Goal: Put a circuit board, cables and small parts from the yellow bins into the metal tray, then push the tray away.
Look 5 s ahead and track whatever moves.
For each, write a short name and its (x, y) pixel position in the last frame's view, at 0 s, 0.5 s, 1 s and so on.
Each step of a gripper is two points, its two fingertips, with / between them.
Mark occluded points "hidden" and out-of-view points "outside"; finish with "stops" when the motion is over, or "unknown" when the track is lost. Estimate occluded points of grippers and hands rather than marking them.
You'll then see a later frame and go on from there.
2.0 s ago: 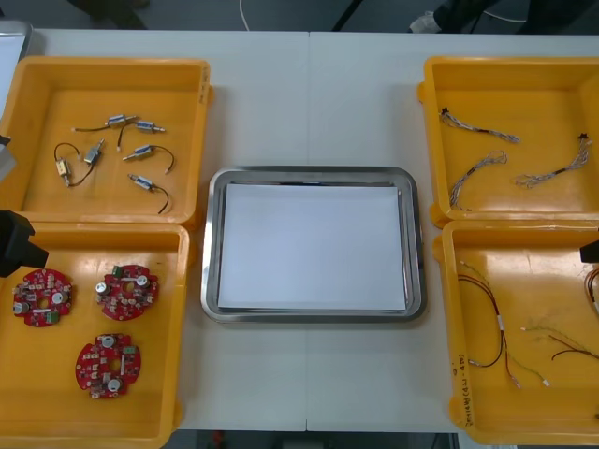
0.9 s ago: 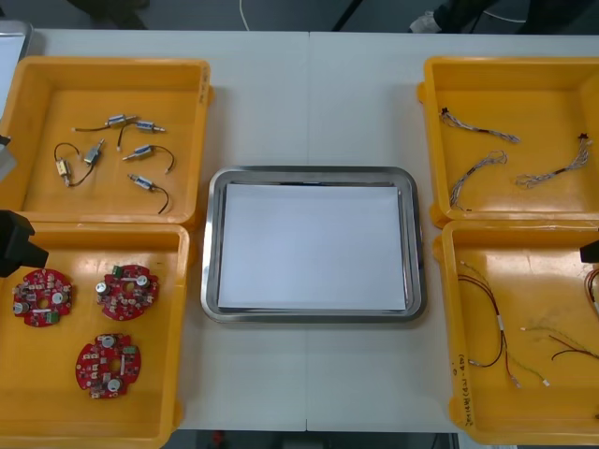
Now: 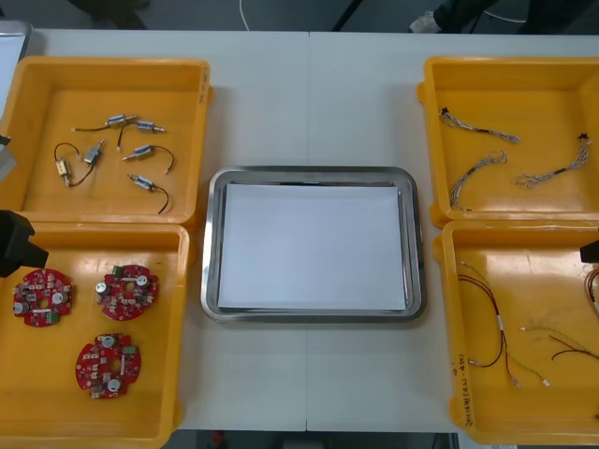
robot's left gripper: (43, 262)/(6, 259) (43, 262)/(6, 259) (43, 262)/(6, 259) (43, 262)/(6, 259) (41, 265)/(4, 263) (49, 259)/(14, 260) (57, 267)/(24, 269) (68, 282)/(36, 285) (77, 289)/(47, 291) (82, 290)/(52, 293) (88, 294)/(59, 297)
robot's right gripper: (581, 257)/outside (581, 257)/outside (581, 257)/outside (581, 257)/outside (587, 254)/outside outside outside outside outside outside outside

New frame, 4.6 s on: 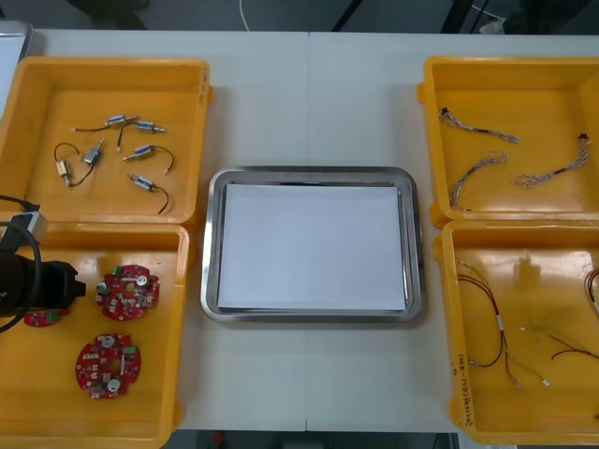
red round circuit board: (42, 297) (44, 297) (45, 296) (44, 296) (31, 295) (8, 292) (12, 263) (71, 235) (154, 247) (224, 268) (249, 272)
red, black and yellow cable: (594, 296) (594, 296) (594, 296) (594, 296) (594, 296) (594, 296) (593, 296) (595, 295) hidden hidden (597, 208)
robot's left gripper: (83, 290)/(53, 293) (89, 295)/(61, 298) (79, 296)/(70, 297) (79, 296)/(70, 297) (64, 296)/(55, 297) (37, 291)/(26, 291) (43, 266)/(32, 266) (106, 245)/(96, 243) (201, 247)/(191, 246) (256, 273)/(245, 271) (282, 277)/(272, 275)
robot's right gripper: outside (597, 299)/outside (587, 306)/outside (576, 310)/outside (573, 314)/outside (574, 314)/outside (585, 314)/(593, 314) (589, 314)/(589, 314) outside outside outside

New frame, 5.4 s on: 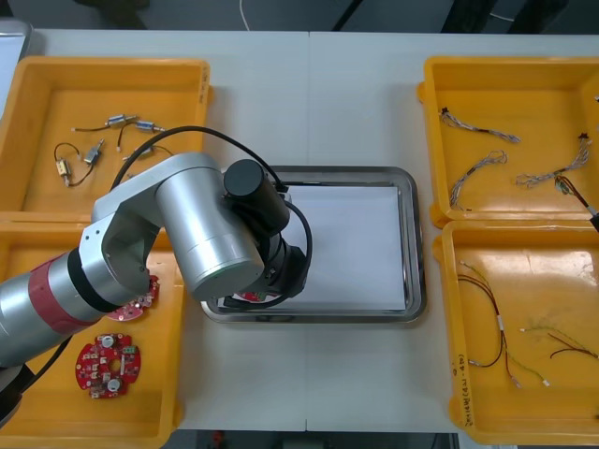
red, black and yellow cable: (588, 217) (577, 229) (571, 234) (570, 234) (549, 231) (499, 224) (428, 227) (393, 249) (369, 252) (359, 261) (353, 265)
robot's left gripper: (285, 280)/(276, 278) (290, 282)/(271, 279) (297, 283)/(267, 279) (266, 258)/(233, 255) (191, 214)/(156, 218) (138, 163)/(105, 177) (83, 151)/(50, 165) (53, 141)/(19, 155) (46, 135)/(15, 150) (58, 143)/(29, 155) (66, 155)/(38, 165)
robot's right gripper: (593, 224)/(593, 224) (575, 236)/(575, 236) (571, 239)/(571, 238) (570, 239)/(570, 239) (555, 233)/(556, 233) (500, 223)/(501, 222) (408, 223)/(408, 222) (385, 253)/(386, 252) (352, 245)/(352, 244) (337, 263)/(337, 263) (336, 267)/(336, 267)

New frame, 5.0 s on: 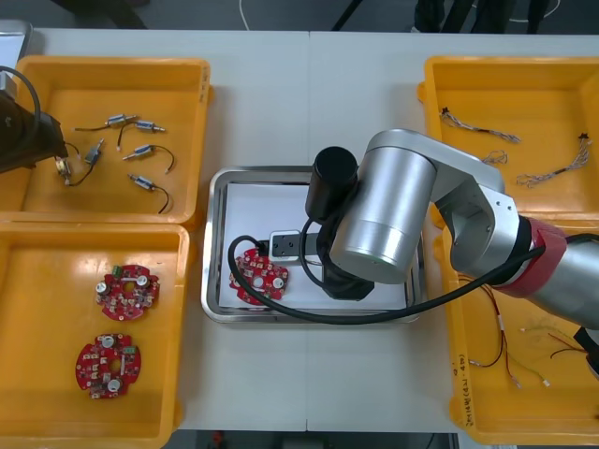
small brass-coloured solenoid with lead: (65, 164) (65, 164) (64, 163) (62, 163) (61, 162) (55, 147) (68, 140) (92, 137) hidden hidden hidden
robot's left gripper: (66, 155)/(38, 165) (67, 164)/(39, 173) (81, 173)/(54, 181) (74, 172)/(66, 174) (70, 172)/(62, 175) (61, 154)/(51, 155) (63, 148)/(52, 148) (129, 138)/(119, 137) (201, 170)/(191, 169) (233, 208)/(224, 207) (242, 207)/(234, 206)
robot's right gripper: (336, 267)/(336, 267) (342, 282)/(342, 282) (343, 295)/(343, 265) (360, 274)/(362, 243) (367, 208)/(377, 177) (403, 156)/(420, 127) (474, 121)/(500, 103) (538, 106)/(571, 93) (547, 131)/(579, 123) (541, 135)/(572, 131) (539, 141)/(572, 148)

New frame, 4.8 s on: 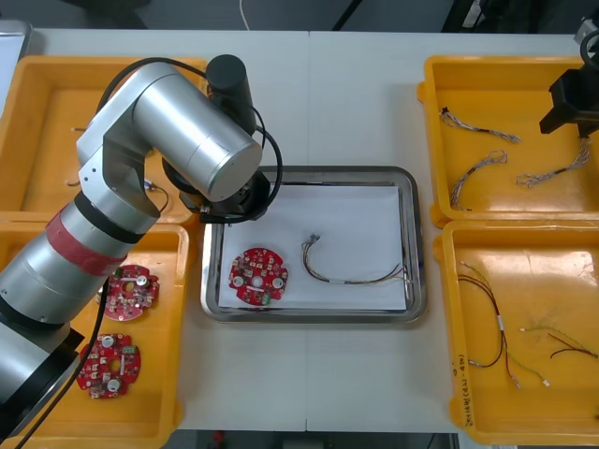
black and white twisted cable: (560, 166) (560, 166) (560, 166) (560, 166) (560, 166) (560, 166) (560, 166) (559, 169) (564, 167) (577, 160) (570, 145)
robot's left gripper: (241, 209)/(232, 208) (245, 207)/(237, 206) (258, 205)/(229, 203) (260, 203)/(229, 202) (235, 177)/(202, 179) (170, 128)/(135, 136) (123, 126)/(88, 130) (97, 157)/(65, 153) (93, 156)/(63, 154) (94, 152)/(66, 147) (95, 154)/(67, 149)
robot's right gripper: (542, 134)/(575, 136) (542, 136)/(575, 145) (546, 137)/(575, 152) (543, 152)/(570, 167) (538, 154)/(562, 170) (537, 171)/(561, 187) (537, 175)/(559, 191) (548, 184)/(550, 185) (550, 182)/(551, 182) (583, 174)/(583, 174) (597, 137)/(597, 137)

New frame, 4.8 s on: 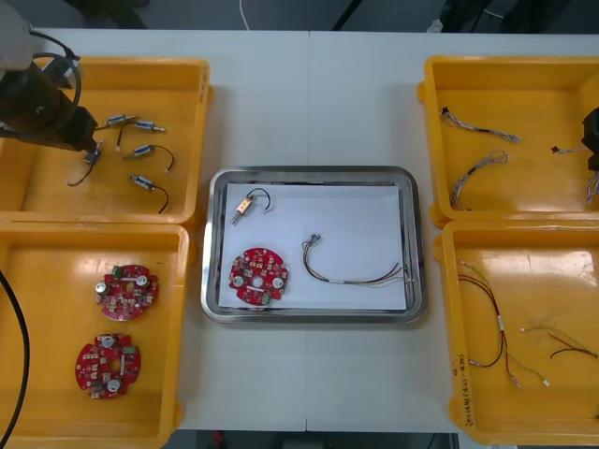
small silver solenoid with lead: (90, 160) (90, 160) (90, 160) (91, 160) (92, 161) (90, 156) (85, 143) (81, 147) (78, 146) (83, 138) (111, 134)
black and white twisted cable: (583, 161) (550, 122) (517, 83) (448, 124) (400, 172) (368, 199) (354, 216) (345, 220) (347, 219) stops
robot's left gripper: (94, 151)/(66, 147) (100, 157)/(73, 152) (110, 164)/(84, 159) (102, 164)/(92, 162) (100, 164)/(93, 163) (98, 163)/(90, 161) (95, 144)/(86, 142) (90, 150)/(81, 147) (87, 148)/(78, 145) (89, 138)/(80, 134) (116, 132)/(106, 131)
robot's right gripper: (591, 169)/(592, 169) (590, 102)/(591, 102) (529, 98)/(530, 98) (457, 133)/(458, 133) (419, 175)/(419, 175) (385, 205)/(385, 204) (362, 215)/(362, 215) (359, 224)/(359, 223) (362, 219)/(362, 219) (362, 233)/(365, 205) (364, 235)/(366, 207)

